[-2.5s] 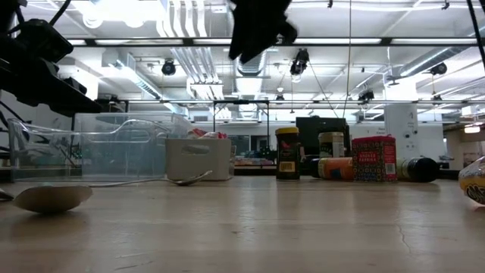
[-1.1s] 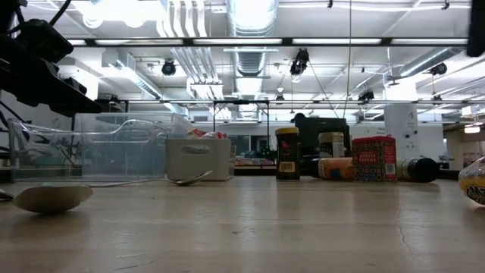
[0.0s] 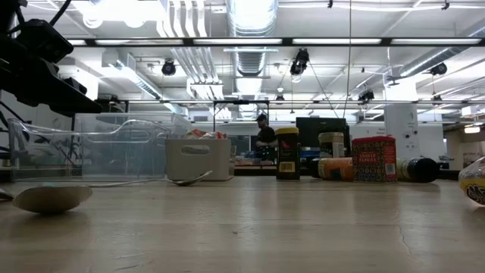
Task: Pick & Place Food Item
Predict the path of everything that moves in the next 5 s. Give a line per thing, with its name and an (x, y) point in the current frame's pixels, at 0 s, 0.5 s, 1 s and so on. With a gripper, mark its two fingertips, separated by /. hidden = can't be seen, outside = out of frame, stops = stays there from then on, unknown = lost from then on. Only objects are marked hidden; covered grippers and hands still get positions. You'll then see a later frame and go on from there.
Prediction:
yellow ramen packet: (482, 180) (477, 179) (474, 178) (474, 178) (474, 178) (474, 178) (474, 179) (472, 177) (468, 167) (463, 157) (458, 161)
robot's right gripper: outside outside (482, 98)/outside outside outside outside outside outside outside outside (429, 81)/(433, 82)

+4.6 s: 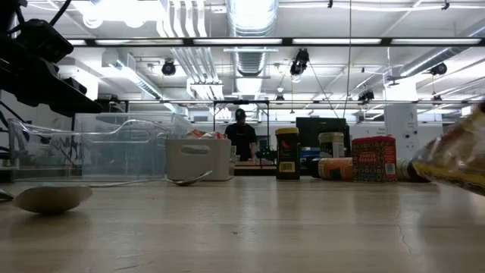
yellow ramen packet: (462, 155) (457, 163) (451, 170) stops
robot's right gripper: (482, 111)/outside (428, 82)/(431, 83) (453, 86)/(462, 87) (446, 86)/(479, 89) (440, 102)/(471, 103) (406, 90)/(433, 99) (440, 102)/(472, 107) (430, 122)/(472, 133) (433, 144)/outside (428, 147)/(483, 165) (436, 149)/(476, 162)

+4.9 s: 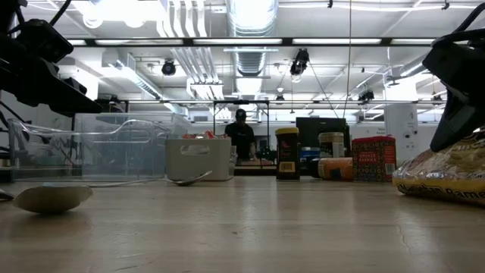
yellow ramen packet: (450, 171) (452, 170) (424, 145) (388, 115) (352, 84) (318, 73) (285, 68) (240, 64) (213, 71) (206, 84) (204, 95)
robot's right gripper: (432, 148)/(481, 164) (448, 155)/(459, 158) (436, 146)/(439, 147) (391, 97)/(394, 98) (338, 46)/(340, 48) (306, 16)/(308, 17) (280, 27)/(280, 27) (224, 33)/(224, 33) (204, 42)/(204, 42) (209, 60)/(209, 60) (204, 71)/(204, 71)

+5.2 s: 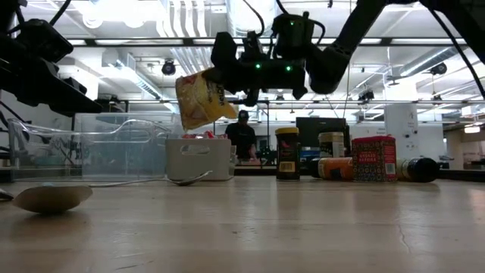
yellow ramen packet: (202, 99) (202, 118) (206, 120) (207, 122) (204, 124) (202, 125) (203, 124) (203, 124) (204, 123) (207, 113) (201, 101)
robot's right gripper: (203, 75)/(203, 75) (205, 94)/(205, 94) (211, 101)/(211, 101) (208, 91)/(208, 91) (203, 94)/(203, 94) (204, 99)/(204, 99) (199, 98)/(199, 98) (203, 97)/(203, 97) (203, 100)/(203, 100) (205, 80)/(205, 80) (200, 75)/(200, 75)

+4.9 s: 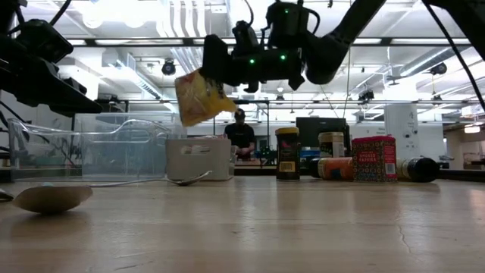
yellow ramen packet: (202, 96) (199, 121) (199, 129) (199, 138) (199, 145) (197, 142) (197, 142) (197, 142) (197, 146) (202, 150) (210, 151)
white plastic bin: (199, 159) (199, 159) (199, 159) (199, 159) (199, 159) (199, 159) (199, 159) (199, 159) (199, 159) (202, 159) (211, 160)
robot's right gripper: (201, 71)/(201, 71) (195, 92)/(195, 92) (193, 109)/(193, 109) (200, 127)/(200, 127) (200, 126)/(200, 127) (196, 121)/(205, 125) (200, 95)/(212, 101) (188, 97)/(197, 109) (175, 112)/(187, 124) (185, 128)/(198, 137) (191, 130)/(204, 139)

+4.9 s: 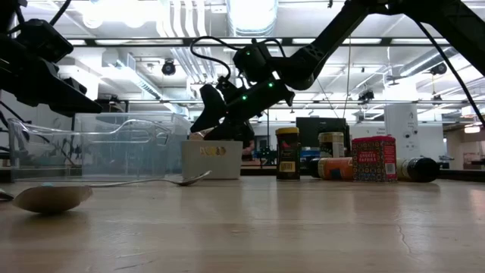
robot's right gripper: (192, 131)/(205, 138) (184, 126)/(198, 139) (178, 118)/(193, 133) (183, 74)/(199, 84) (241, 42)/(255, 51) (328, 28)/(339, 48) (438, 51)/(471, 62) outside outside outside outside

